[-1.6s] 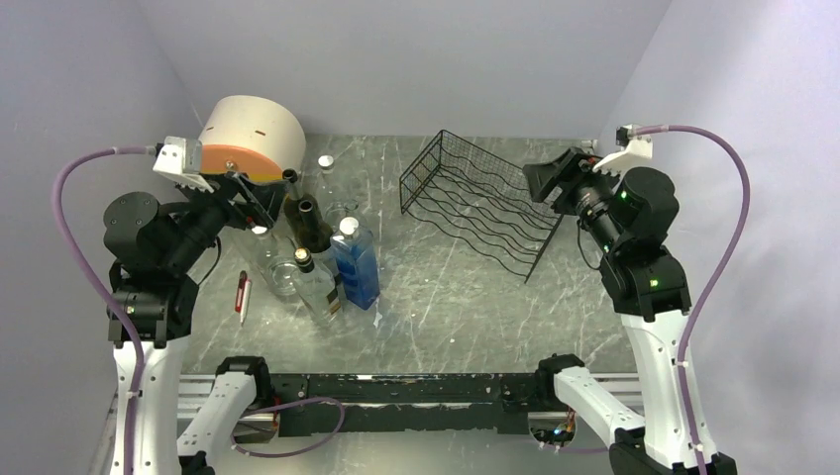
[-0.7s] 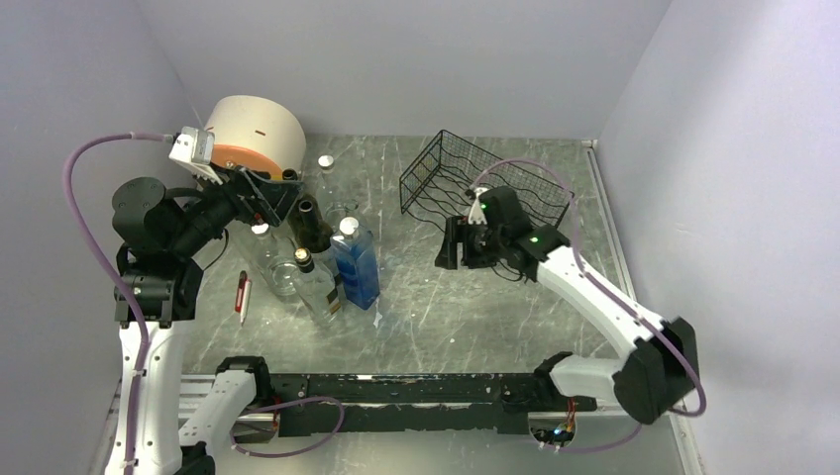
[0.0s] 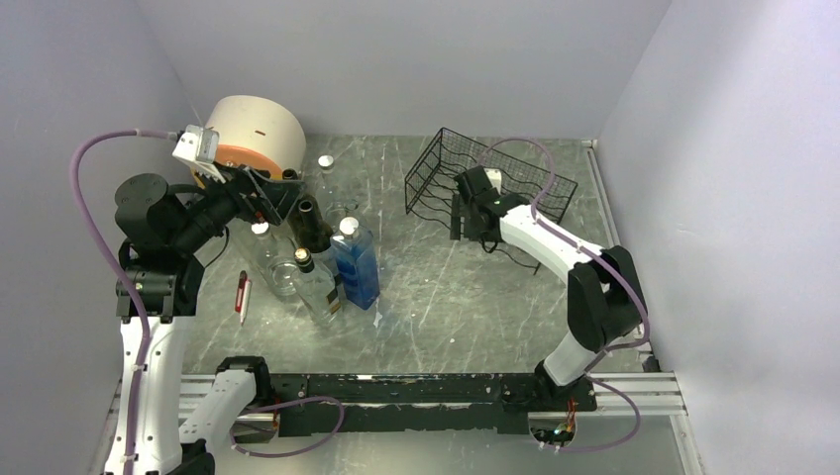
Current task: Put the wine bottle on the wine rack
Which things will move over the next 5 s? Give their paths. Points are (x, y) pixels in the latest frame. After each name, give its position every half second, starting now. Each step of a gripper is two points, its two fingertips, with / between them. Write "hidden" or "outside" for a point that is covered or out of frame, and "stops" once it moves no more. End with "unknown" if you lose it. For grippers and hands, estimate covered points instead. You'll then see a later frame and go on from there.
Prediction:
blue square bottle: (356, 266) (356, 266) (356, 266) (356, 266) (356, 266) (367, 262) (403, 248) (445, 225) (446, 227) (440, 227) (439, 220)
robot's left gripper: (270, 172)/(303, 182) (270, 172)/(303, 181) (265, 171)/(300, 182) (261, 169)/(297, 179) (260, 168)/(296, 178) (262, 169)/(298, 181) (291, 165)/(316, 192) (364, 181)/(383, 209) (420, 215)/(438, 248) (427, 214)/(444, 249) (439, 219)/(448, 245)
robot's right gripper: (461, 235)/(493, 237) (456, 219)/(487, 220) (409, 210)/(435, 191) (357, 250)/(381, 218) (342, 262)/(370, 233) (347, 252)/(366, 232) (390, 228)/(415, 216) (449, 199)/(475, 201) (457, 200)/(482, 203) (449, 203)/(472, 203) (446, 205)/(469, 205)

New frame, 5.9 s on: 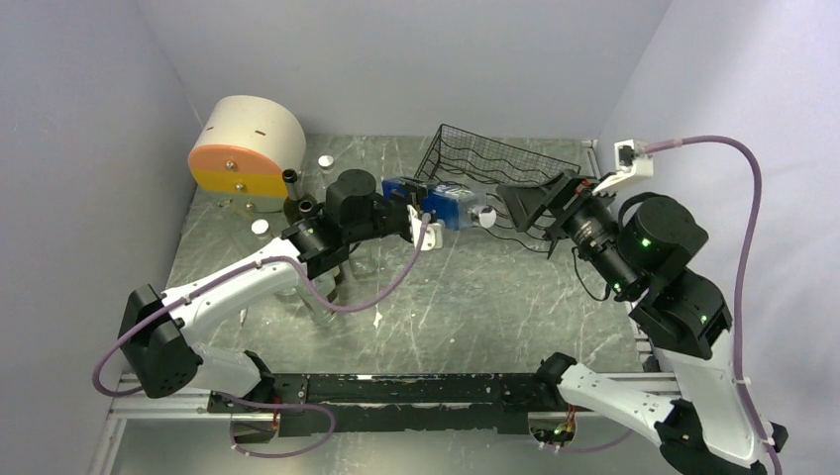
blue square bottle: (437, 205) (437, 209) (436, 206) (434, 209) (435, 212) (451, 211) (471, 219) (452, 253) (443, 243) (444, 228) (447, 208)
robot's left gripper: (441, 186)/(443, 216) (451, 199)/(443, 221) (453, 197)/(443, 215) (454, 201)/(443, 218) (452, 203)/(440, 222) (453, 184)/(446, 220) (419, 150)/(446, 197) (383, 174)/(419, 204) (372, 188)/(408, 216) (371, 189)/(406, 218) (368, 181)/(404, 209)
robot's right gripper: (498, 185)/(533, 186) (458, 218)/(497, 213) (446, 242)/(482, 235) (438, 245)/(470, 237) (441, 245)/(465, 239) (458, 236)/(484, 233) (468, 248)/(494, 246) (448, 279)/(471, 276) (437, 267)/(460, 267) (436, 253)/(459, 255) (434, 232)/(456, 237)

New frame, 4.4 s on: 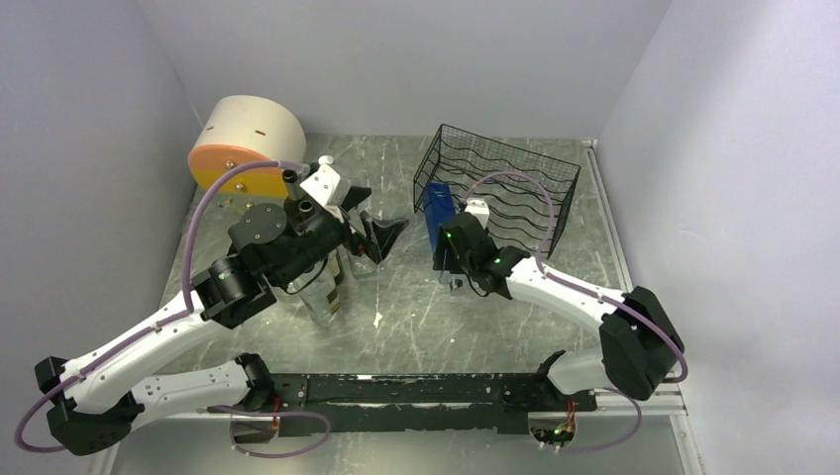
blue square bottle: (444, 231) (448, 210) (441, 194) (440, 189) stops
robot's left gripper: (372, 190)/(407, 219) (368, 181)/(404, 209) (373, 169)/(411, 199) (376, 167)/(414, 198) (375, 170)/(412, 200) (373, 169)/(412, 199) (360, 172)/(401, 198) (333, 166)/(377, 185) (291, 165)/(341, 174) (280, 174)/(329, 179) (284, 178)/(333, 184)
robot's right gripper: (437, 256)/(460, 257) (435, 235)/(458, 240) (424, 217)/(446, 224) (420, 209)/(440, 218) (419, 206)/(438, 216) (409, 196)/(438, 211) (409, 205)/(439, 212) (388, 217)/(414, 207) (346, 222)/(368, 206) (343, 216)/(356, 205) (344, 211)/(351, 204)

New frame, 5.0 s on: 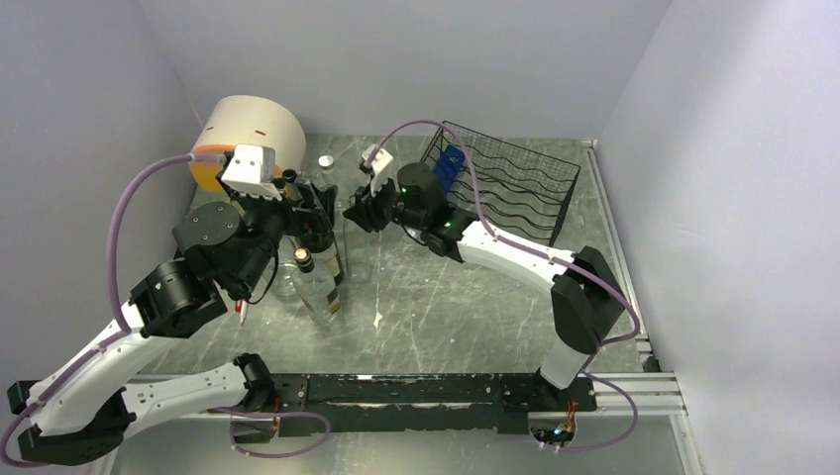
clear square glass bottle: (360, 241) (401, 244) (443, 247) (441, 254) (435, 256) (429, 245) (434, 222) (444, 205) (444, 210) (449, 209) (464, 203)
robot's left gripper: (285, 178)/(335, 185) (339, 189)/(381, 209) (415, 236)/(437, 270) (427, 236)/(440, 273) (434, 256)/(436, 291) (435, 247)/(436, 275) (427, 208)/(431, 237) (436, 170)/(438, 197) (443, 184)/(438, 206) (443, 185)/(436, 207) (448, 174)/(446, 217)
robot's right gripper: (346, 211)/(353, 204) (393, 202)/(402, 195) (441, 214)/(452, 208) (445, 225)/(454, 216) (435, 236)/(441, 225) (439, 245)/(457, 214) (482, 203)/(509, 179) (462, 189)/(498, 180) (443, 229)/(476, 218) (439, 232)/(464, 224) (457, 219)/(484, 215)

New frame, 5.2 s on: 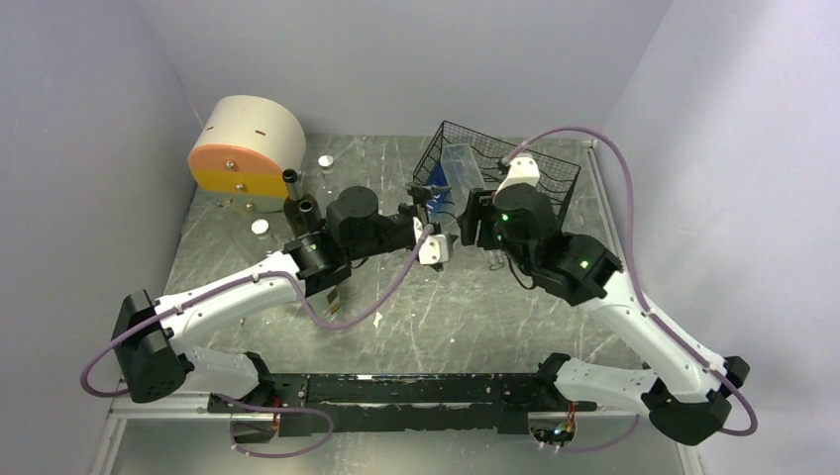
clear square glass bottle: (471, 199) (469, 230) (470, 240) (468, 238) (467, 228) (467, 215) (466, 208) (465, 204) stops
robot's left gripper: (451, 189)/(457, 234) (417, 188)/(442, 229) (412, 198)/(439, 235) (408, 198)/(437, 233) (408, 194)/(438, 227) (409, 187)/(440, 221) stops
robot's right gripper: (462, 218)/(489, 216) (460, 260)/(484, 258) (458, 257)/(481, 256) (456, 256)/(479, 255) (457, 242)/(479, 246) (460, 222)/(480, 229) (462, 217)/(481, 225) (457, 211)/(481, 220) (451, 203)/(480, 214) (446, 225)/(471, 232) (448, 235)/(459, 239)

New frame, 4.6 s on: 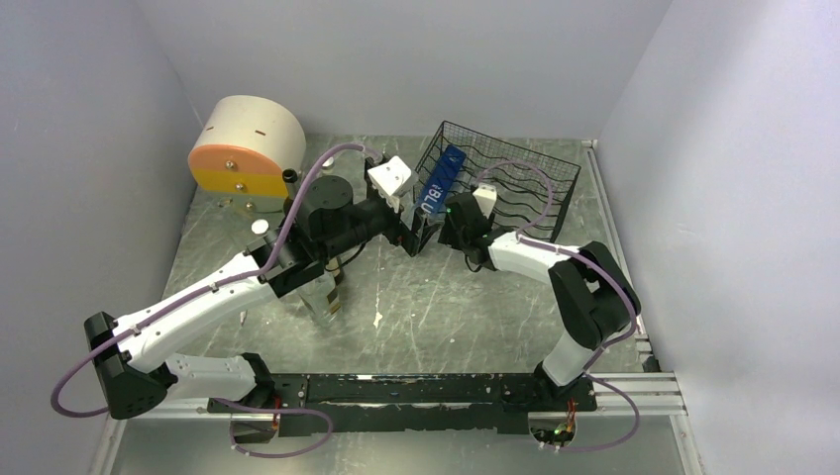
clear bottle with gold cap: (316, 287) (316, 287) (316, 287) (316, 287) (316, 287) (316, 287) (316, 287) (321, 287) (354, 287) (401, 273) (419, 274)
robot's left gripper: (413, 188)/(443, 221) (412, 188)/(442, 222) (411, 189)/(442, 222) (401, 181)/(437, 208) (358, 158)/(401, 183) (290, 139)/(341, 161) (250, 140)/(305, 155) (249, 143)/(304, 156) (264, 149)/(319, 164) (312, 206)/(356, 223) (375, 262)/(399, 294)
robot's right gripper: (447, 233)/(468, 239) (448, 234)/(459, 238) (445, 224)/(459, 229) (438, 208)/(462, 217) (415, 213)/(437, 212) (346, 261)/(364, 239) (298, 271)/(313, 245) (296, 262)/(302, 251) (334, 263)/(342, 252) (391, 242)/(402, 234) (411, 242)/(423, 235)

